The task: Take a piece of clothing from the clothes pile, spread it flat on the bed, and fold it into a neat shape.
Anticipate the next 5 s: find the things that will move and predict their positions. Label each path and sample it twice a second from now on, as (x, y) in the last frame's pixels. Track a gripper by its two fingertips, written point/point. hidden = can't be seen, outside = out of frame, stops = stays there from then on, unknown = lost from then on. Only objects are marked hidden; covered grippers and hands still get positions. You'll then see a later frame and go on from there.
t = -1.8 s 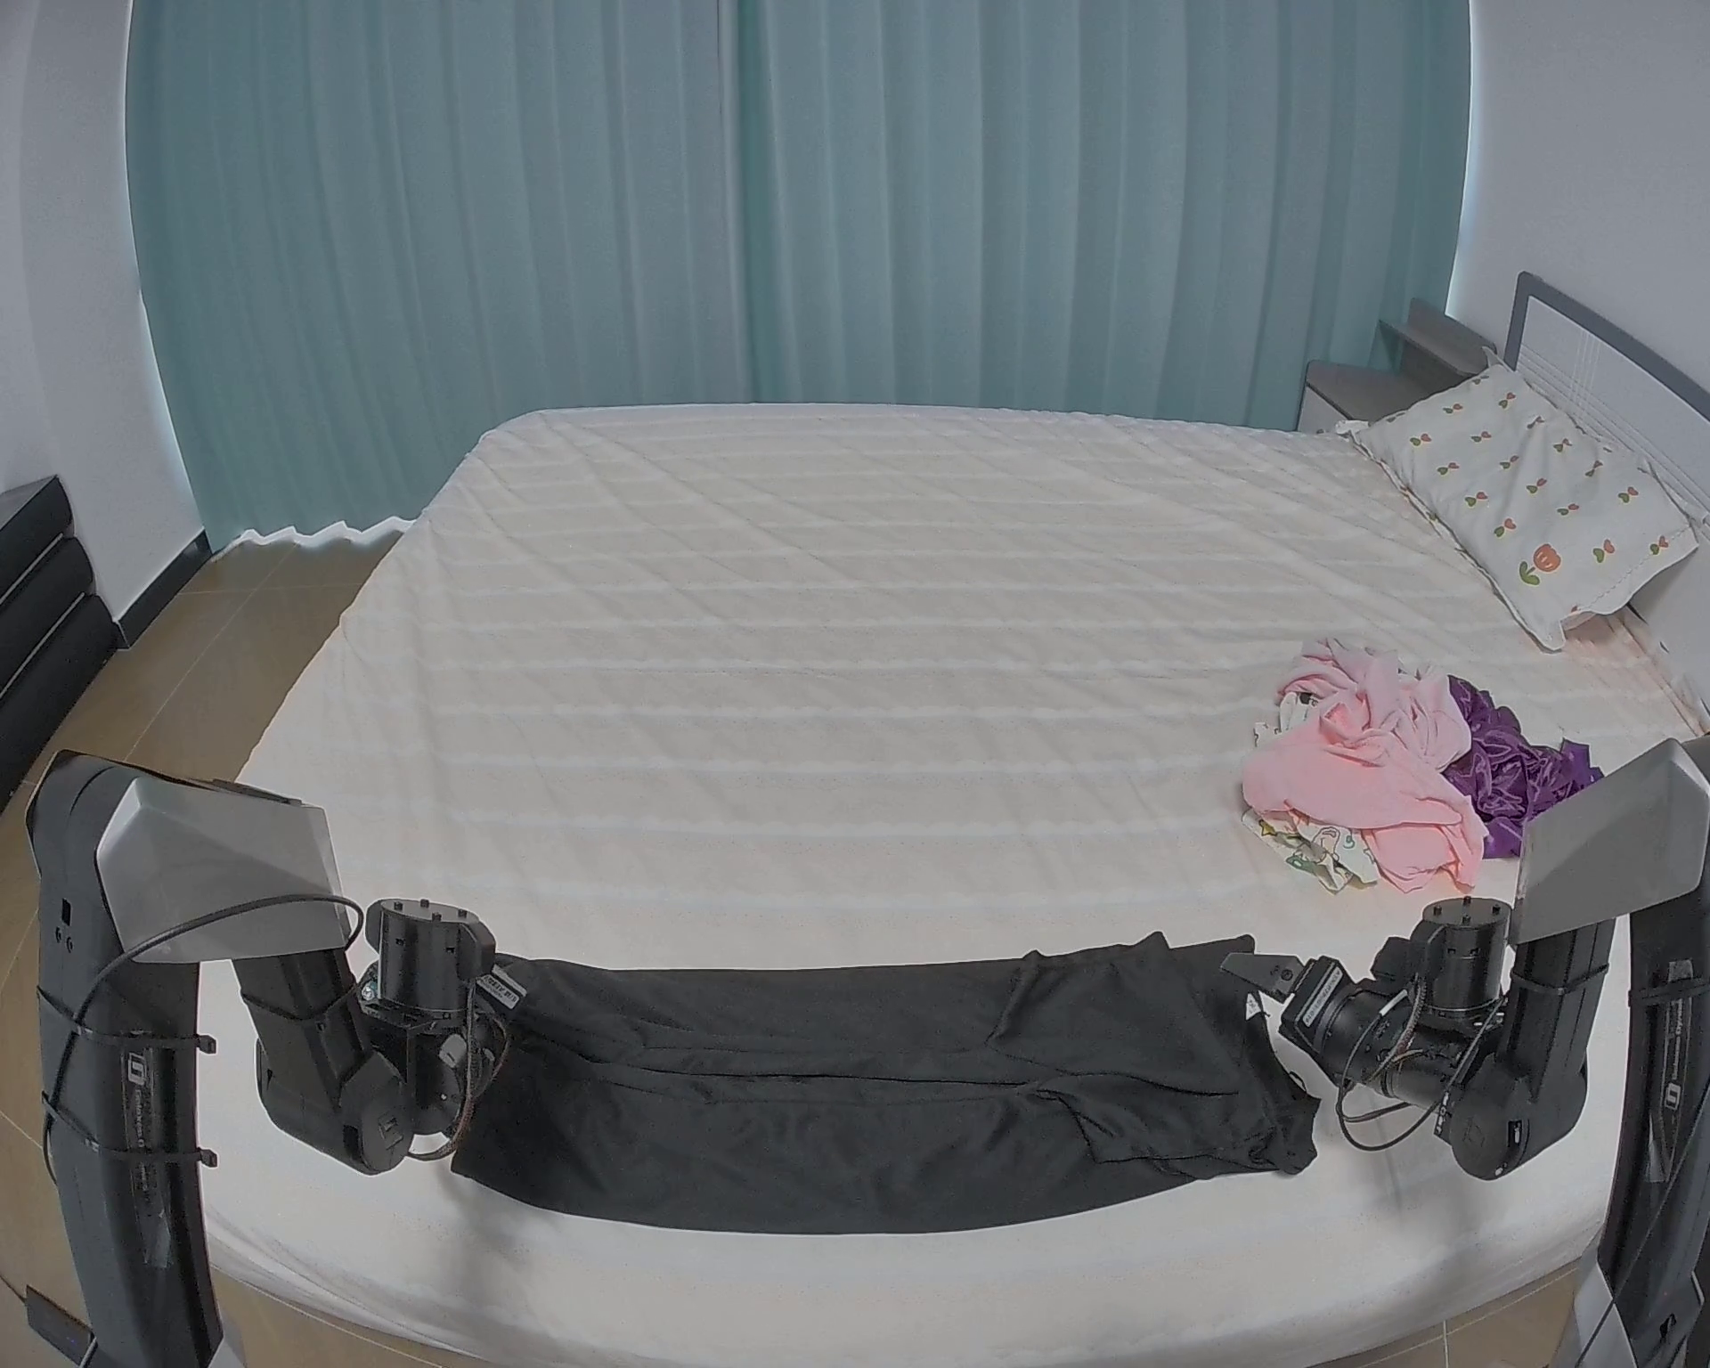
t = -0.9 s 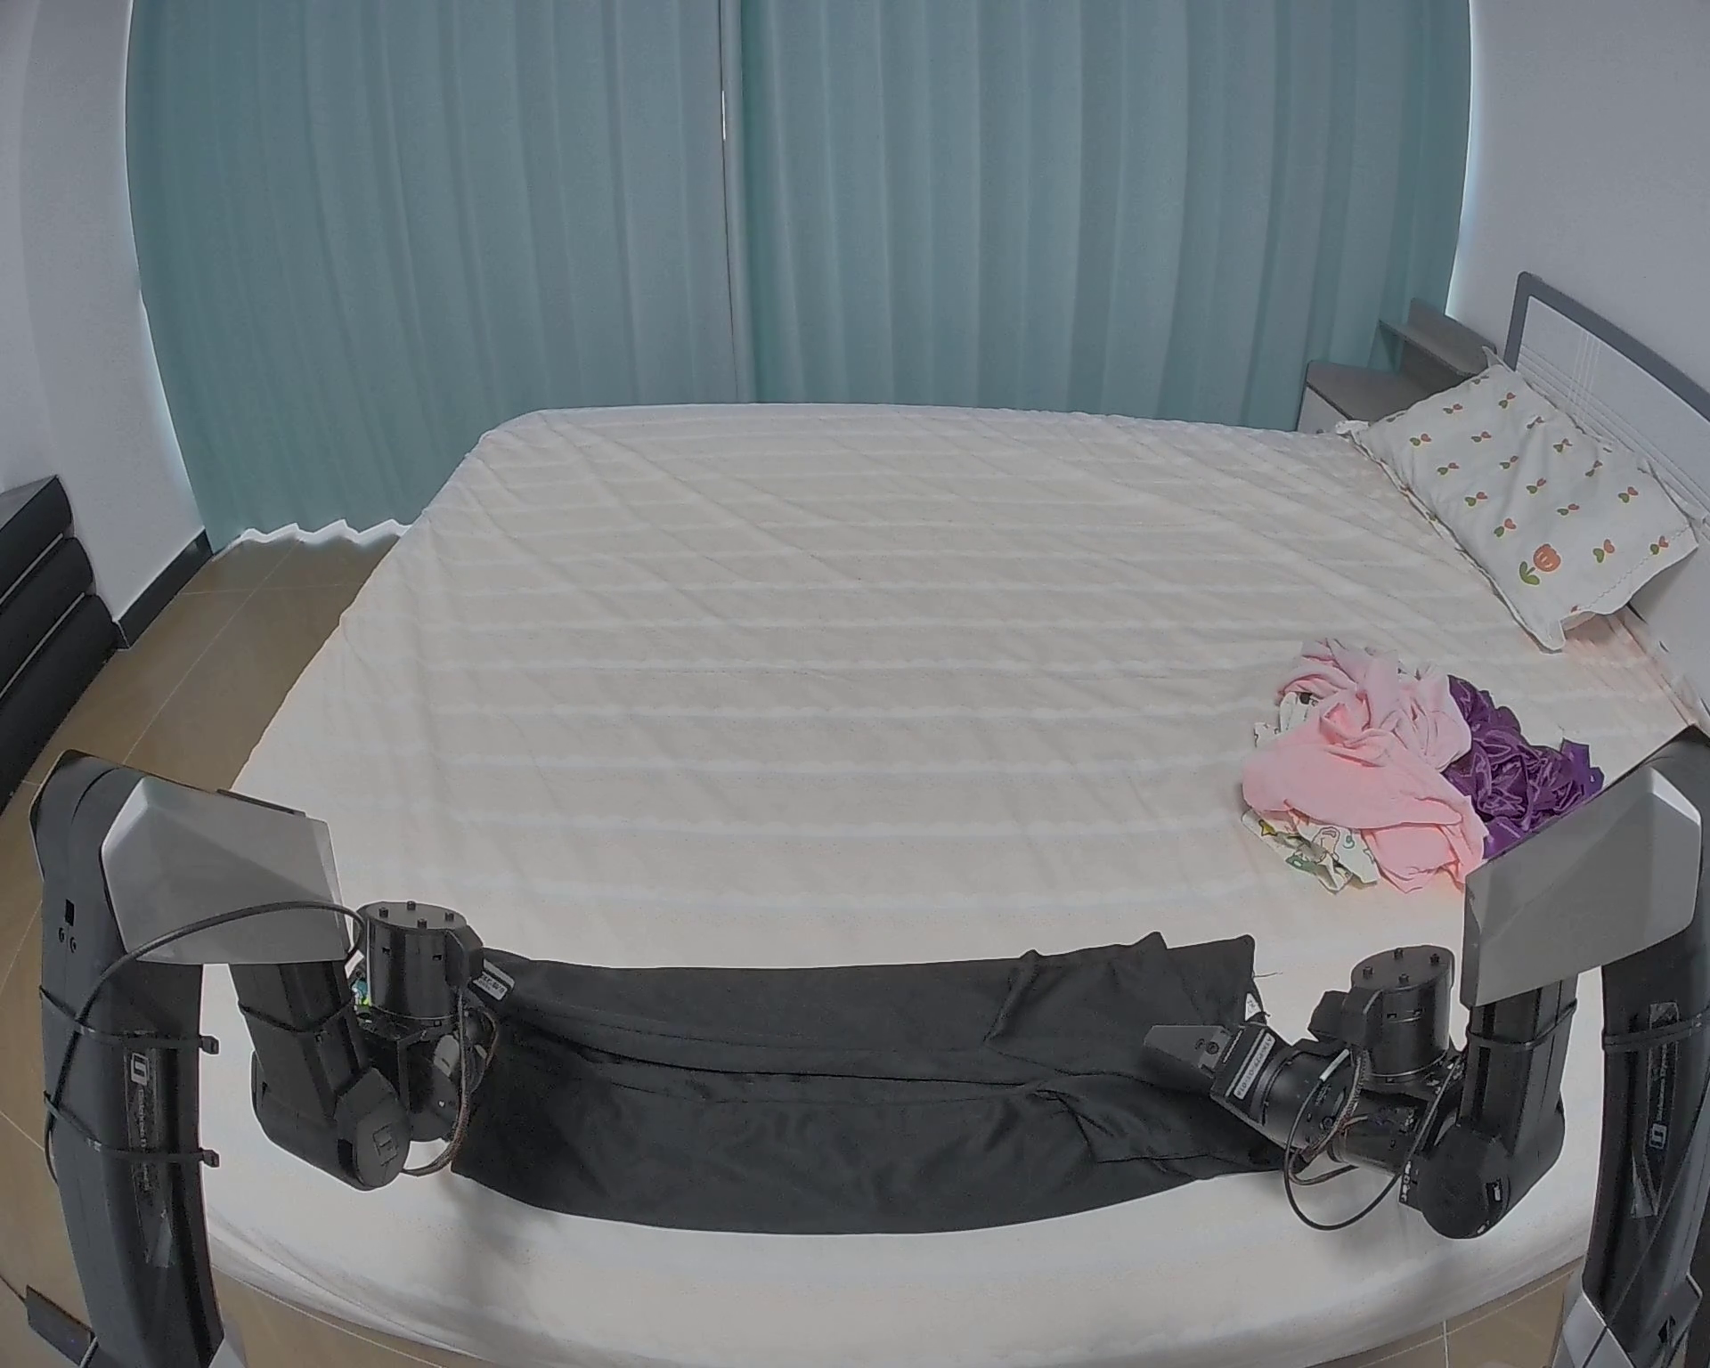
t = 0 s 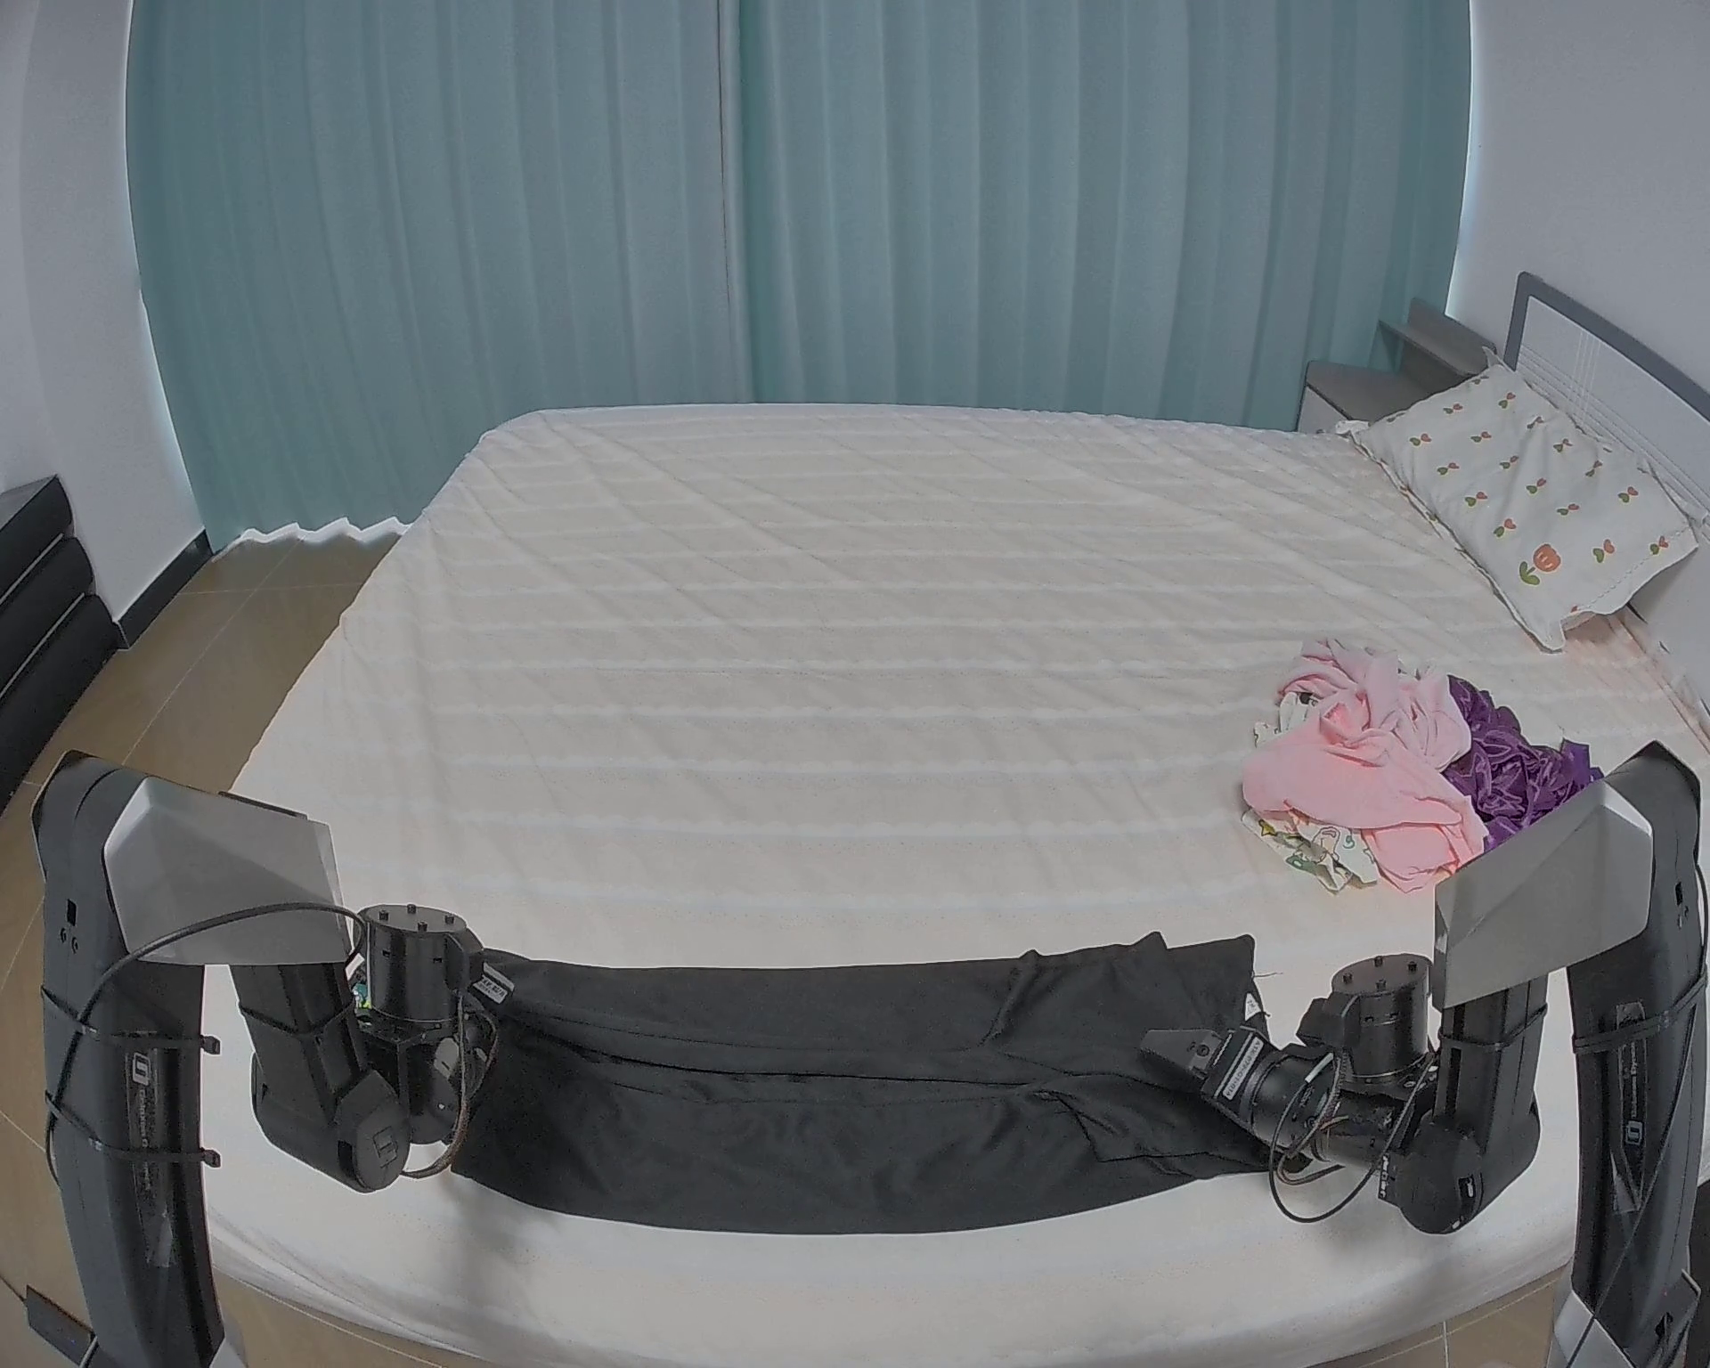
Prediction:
robot's left gripper: (466, 992)/(469, 987) (463, 989)/(466, 984) (450, 957)/(454, 952) (440, 907)/(444, 903) (424, 916)/(428, 911) (454, 1024)/(458, 1020) (432, 1077)/(504, 1023) (400, 1091)/(471, 1015) (423, 1095)/(480, 1008) (446, 1110)/(508, 1026) (446, 1113)/(508, 1029)
robot's right gripper: (1152, 1036)/(1221, 1089) (1186, 1058)/(1190, 1061) (1203, 970)/(1206, 973) (1198, 907)/(1201, 910) (1221, 903)/(1225, 907) (1223, 1010)/(1227, 1013) (1208, 1028)/(1248, 1053) (1232, 956)/(1297, 1011) (1158, 947)/(1223, 995) (1171, 986)/(1182, 993) (1197, 1012)/(1201, 1014)

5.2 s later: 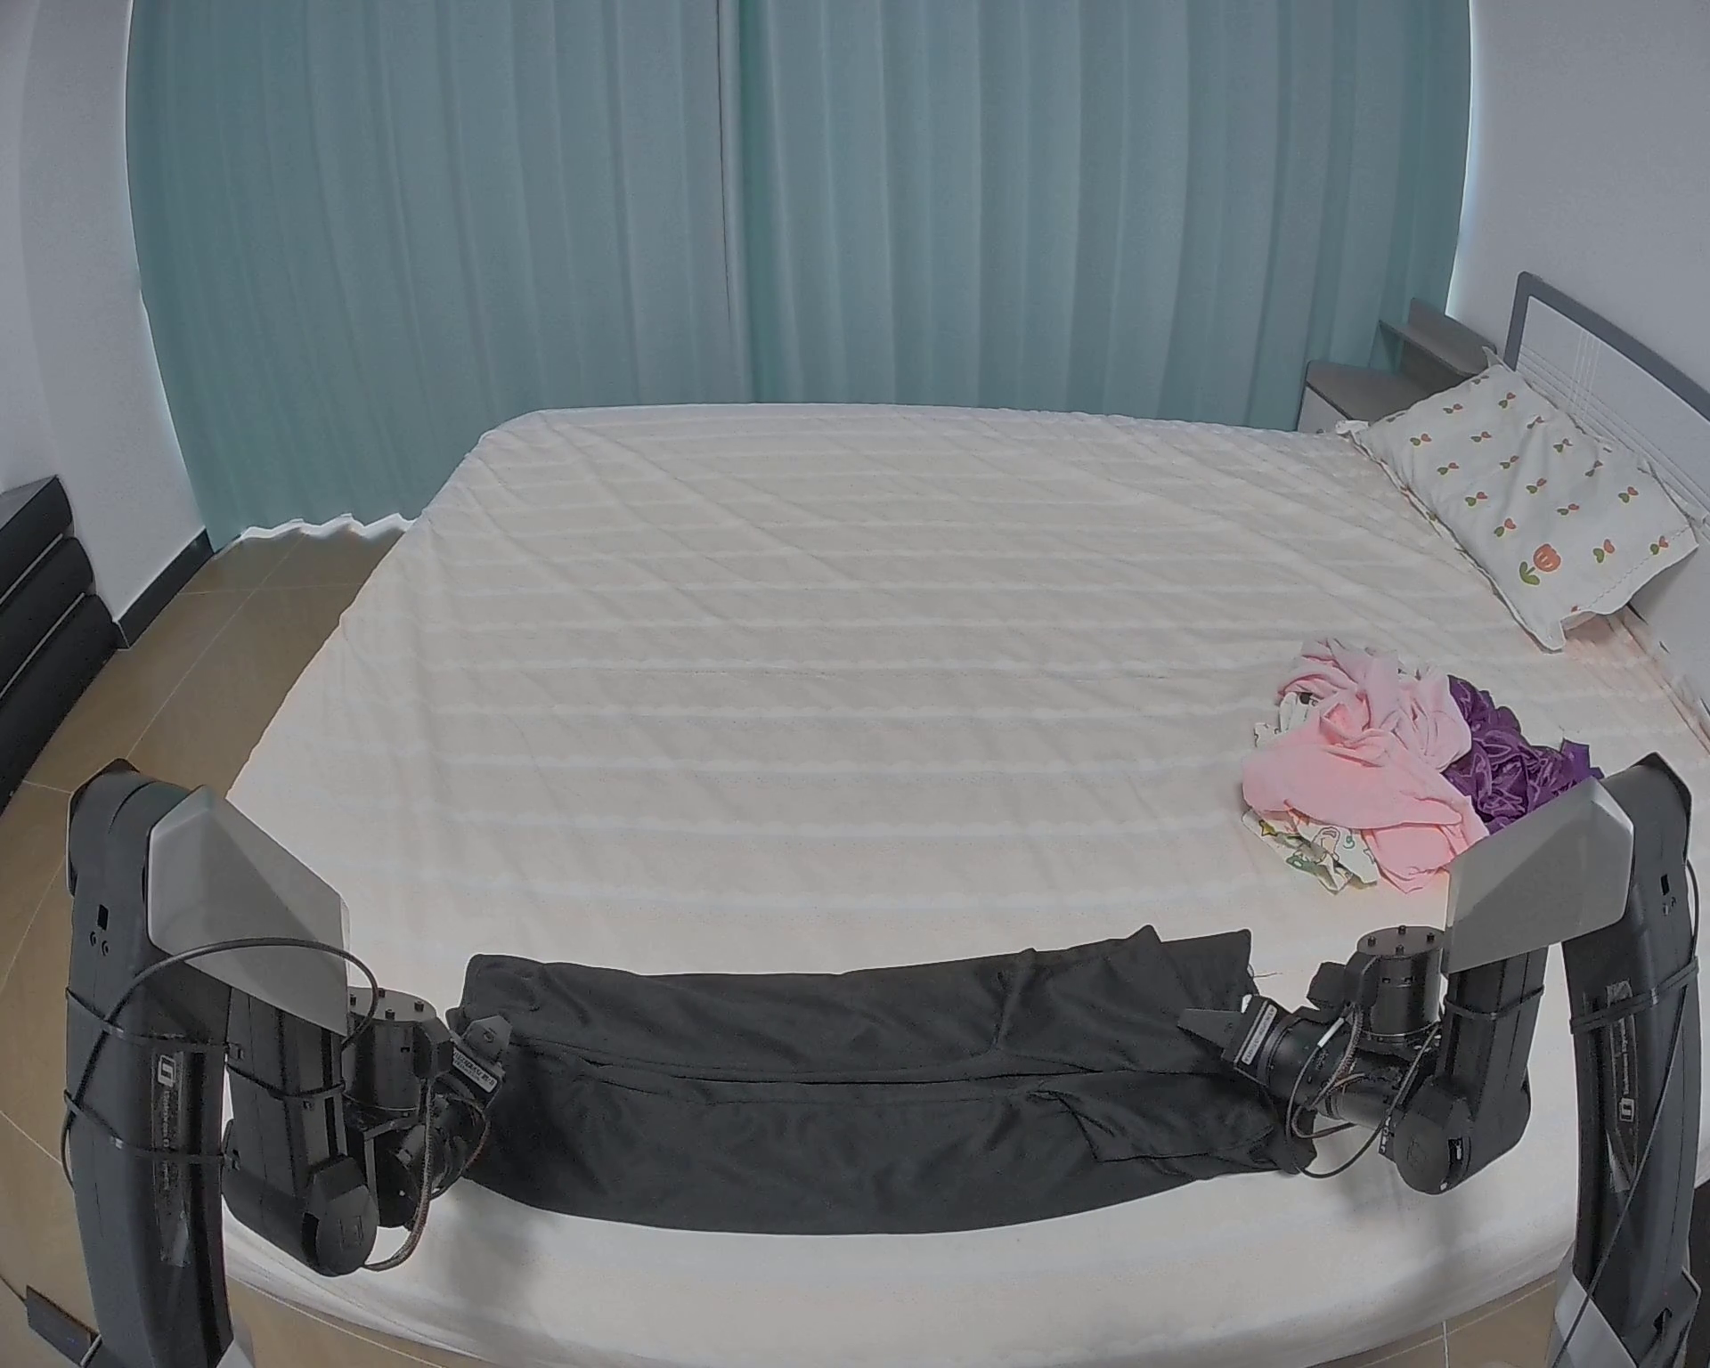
robot's left gripper: (444, 1114)/(503, 1029) (428, 1135)/(489, 1050) (431, 1163)/(511, 1104) (446, 1146)/(492, 1113) (442, 1167)/(448, 1164) (435, 1186)/(440, 1183) (435, 1190)/(441, 1188) (366, 1153)/(451, 1098) (370, 1056)/(455, 1003) (421, 1015)/(521, 988) (446, 1053)/(550, 1038)
robot's right gripper: (1187, 1012)/(1221, 1035) (1196, 984)/(1259, 1031) (1199, 978)/(1262, 1026) (1198, 978)/(1261, 1025) (1209, 972)/(1271, 1021) (1211, 972)/(1272, 1021) (1211, 972)/(1272, 1021) (1226, 965)/(1286, 1015) (1225, 977)/(1286, 1027) (1207, 997)/(1270, 1043) (1206, 999)/(1269, 1045)

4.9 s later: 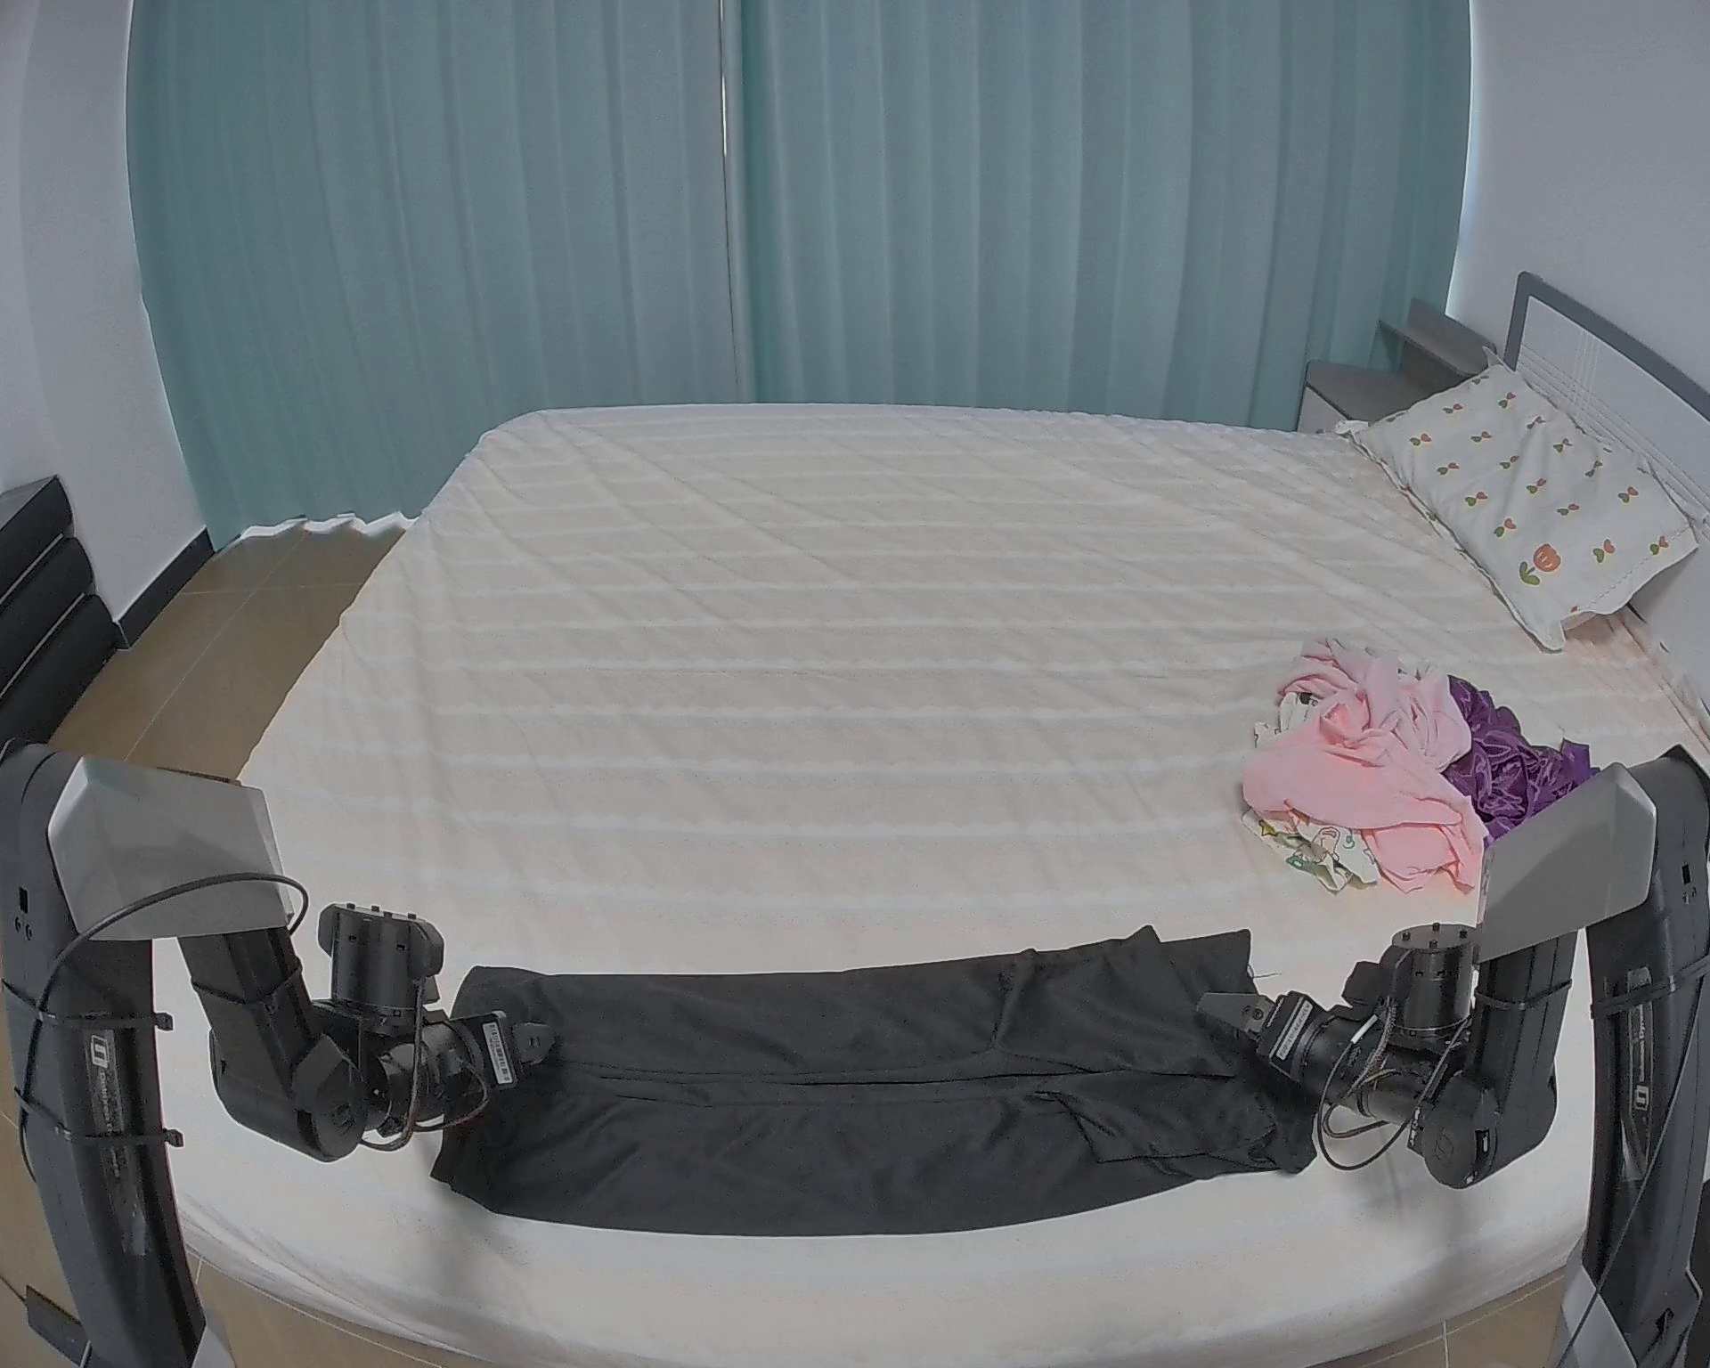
black garment: (871, 1093) (871, 1093) (871, 1093) (871, 1093) (871, 1093) (871, 1093) (864, 1095) (854, 1098) (837, 1097) (826, 1095) (796, 1098)
robot's left gripper: (443, 1052)/(548, 1035) (454, 1068)/(558, 1054) (473, 1059)/(572, 1047) (468, 1047)/(568, 1035) (465, 1051)/(565, 1043) (479, 1045)/(576, 1035) (521, 1049)/(528, 1049) (454, 1027)/(461, 1026) (409, 987)/(415, 985) (442, 976)/(449, 974) (501, 995)/(510, 994)

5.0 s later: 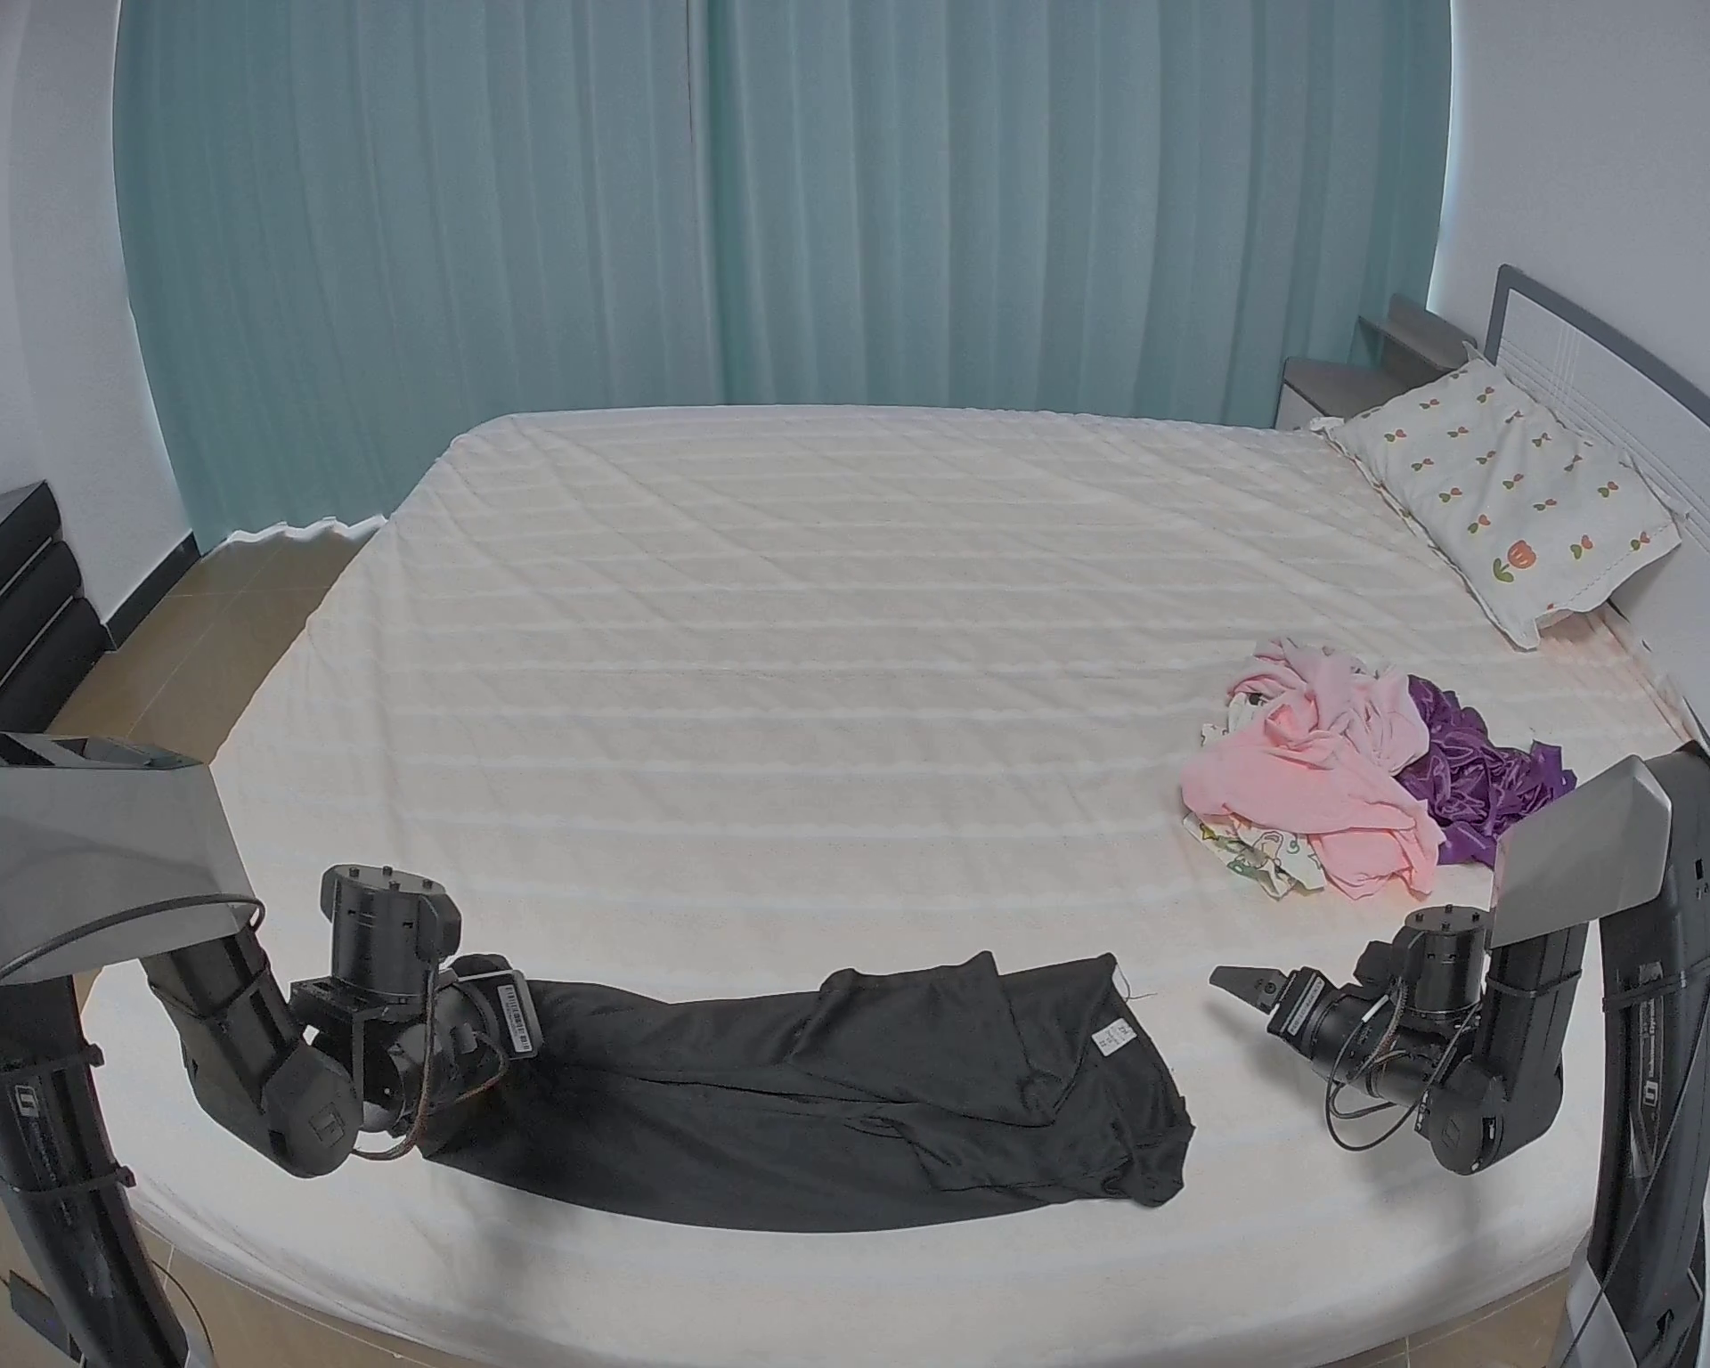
black garment: (796, 1098) (732, 1097) (668, 1095) (641, 1098) (614, 1100) (604, 1100) (604, 1098) (631, 1082) (647, 1076) (725, 1077) (846, 1079)
robot's left gripper: (501, 995)/(510, 994) (572, 977)/(581, 975) (636, 966)/(645, 965) (692, 972)/(701, 970) (704, 993)/(786, 979) (622, 982)/(749, 946) (531, 1002)/(635, 936) (523, 1051)/(624, 988) (520, 1058)/(620, 996) (495, 1067)/(593, 1003) (472, 1052)/(563, 983)
robot's right gripper: (1220, 971)/(1279, 1023) (1221, 966)/(1280, 1017) (1216, 968)/(1276, 1019) (1215, 969)/(1275, 1020) (1212, 973)/(1273, 1023) (1212, 975)/(1272, 1024) (1204, 981)/(1265, 1030) (1189, 989)/(1253, 1035) (1185, 989)/(1249, 1036) (1165, 987)/(1231, 1031) (1102, 977)/(1176, 1016)

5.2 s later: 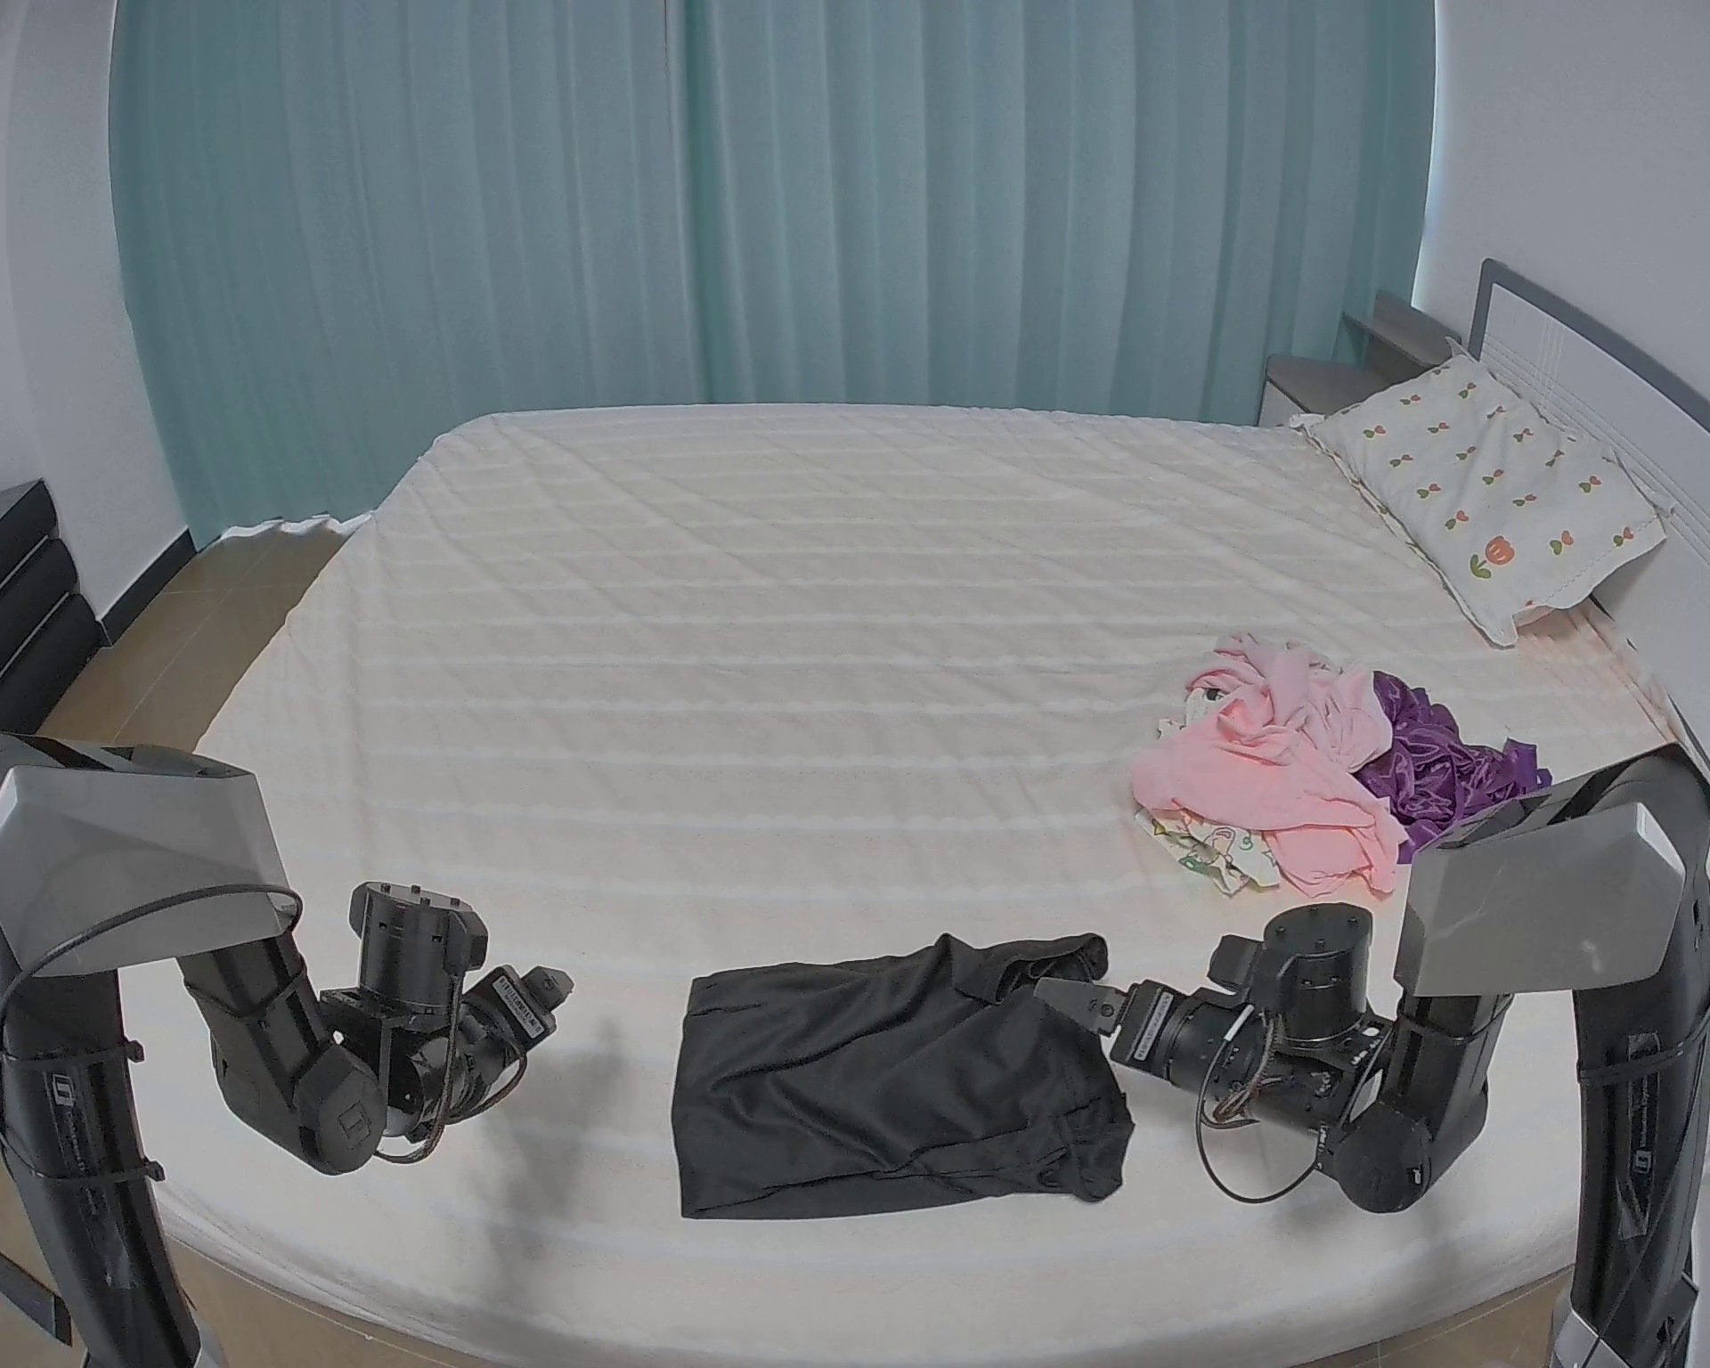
black garment: (898, 1079) (967, 1093) (970, 1090) (972, 1087) (975, 1087) stops
robot's left gripper: (476, 1054)/(565, 984) (480, 1066)/(568, 996) (482, 1068)/(569, 999) (483, 1071)/(570, 1003) (485, 1076)/(572, 1008) (492, 1084)/(579, 1016) (520, 1098)/(605, 1025) stops
robot's right gripper: (1043, 983)/(1125, 1018) (966, 975)/(1063, 1008) (956, 957)/(1050, 993) (1027, 875)/(1111, 923) (1094, 833)/(1165, 895) (1121, 963)/(1198, 1005) (1108, 1043)/(1188, 1063) (1111, 1081)/(1155, 1084) (1158, 1089)/(1162, 1090) (1194, 1109)/(1197, 1109) (1214, 1162)/(1218, 1161)

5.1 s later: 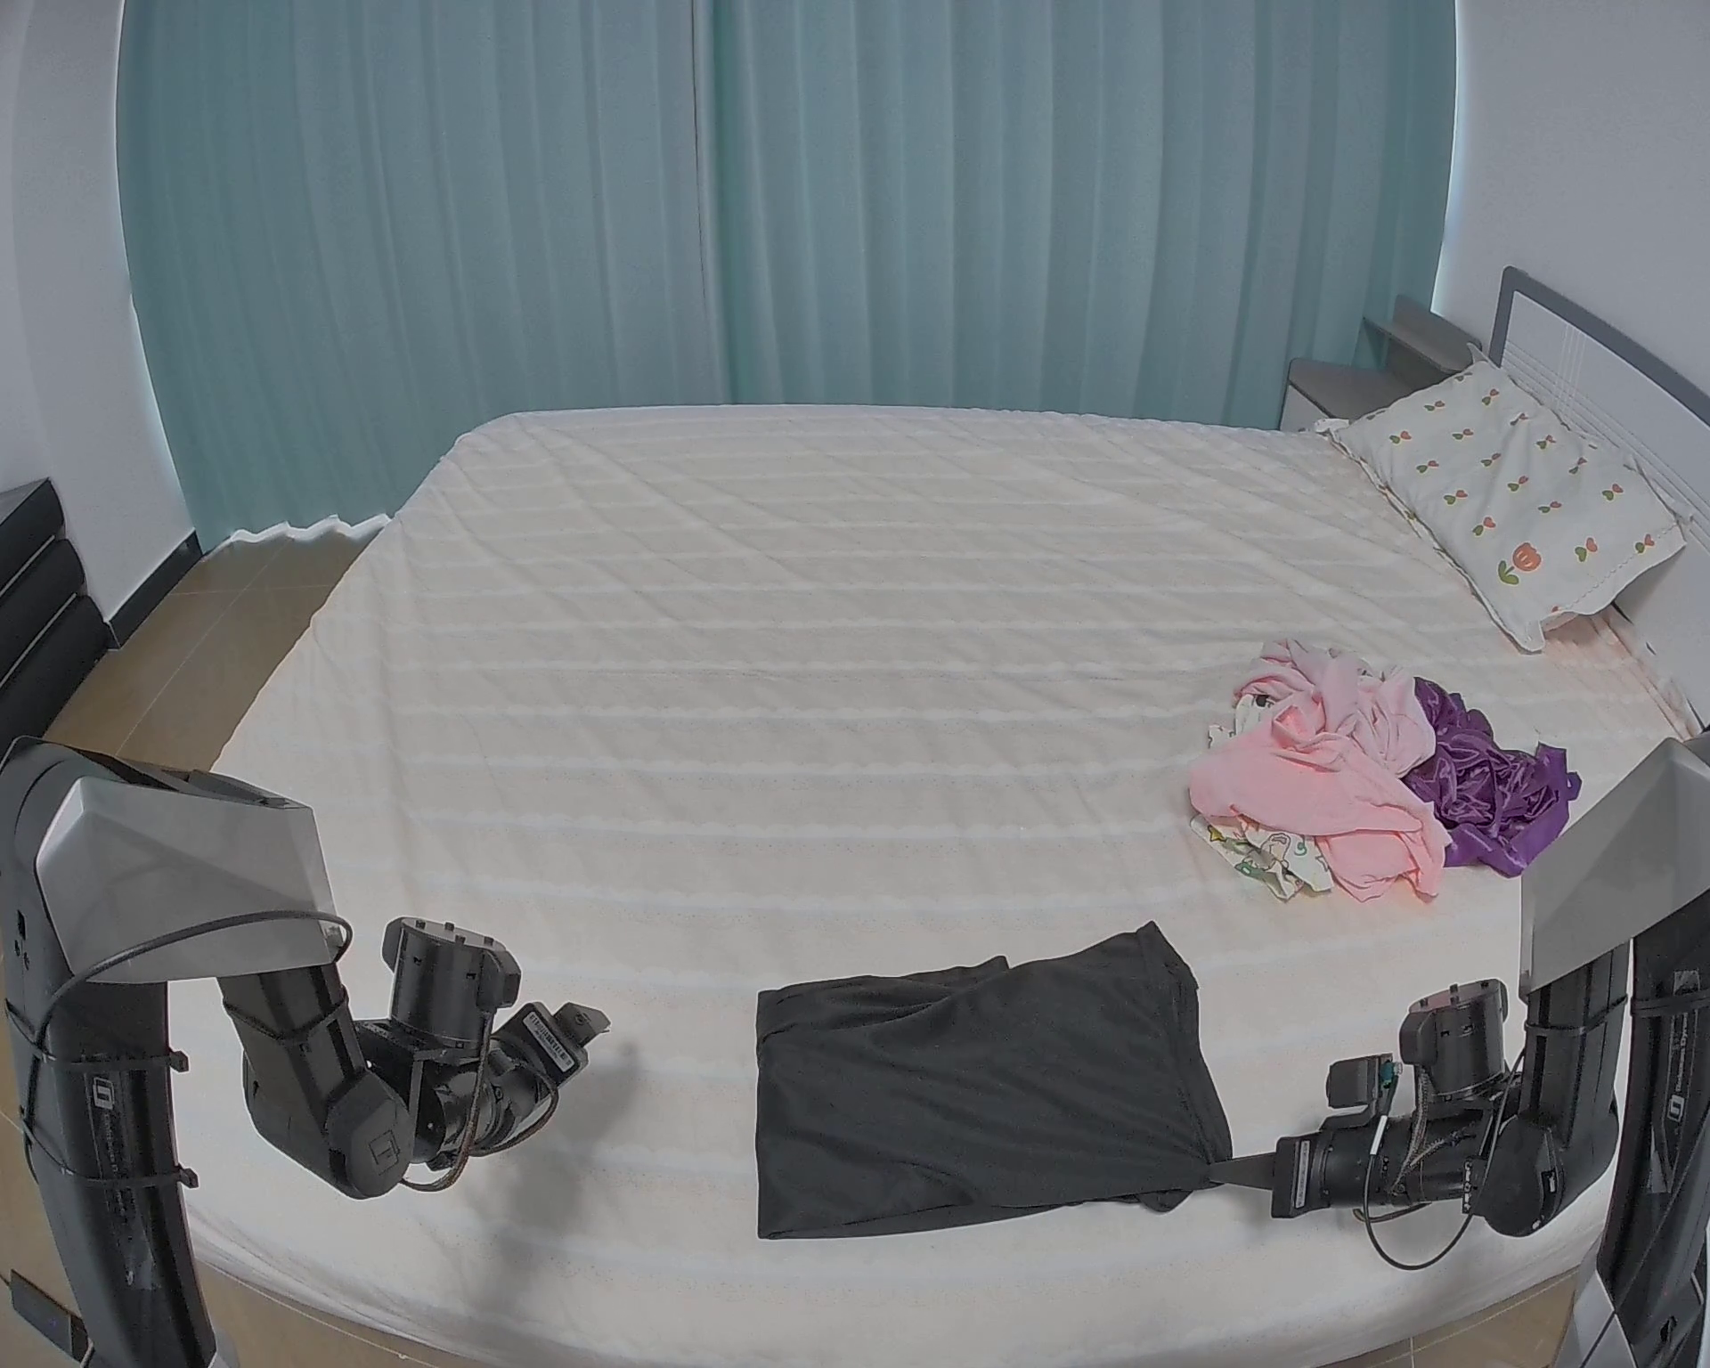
robot's right gripper: (1215, 1170)/(1219, 1169) (1191, 1207)/(1228, 1195) (1161, 1119)/(1238, 1114) (1114, 952)/(1191, 989) (1133, 965)/(1153, 976) (1157, 951)/(1162, 955) (1145, 919)/(1200, 963) (1154, 1048)/(1230, 1072) (1167, 1163)/(1219, 1157) (1208, 1193)/(1212, 1191) (1193, 1210)/(1256, 1189)

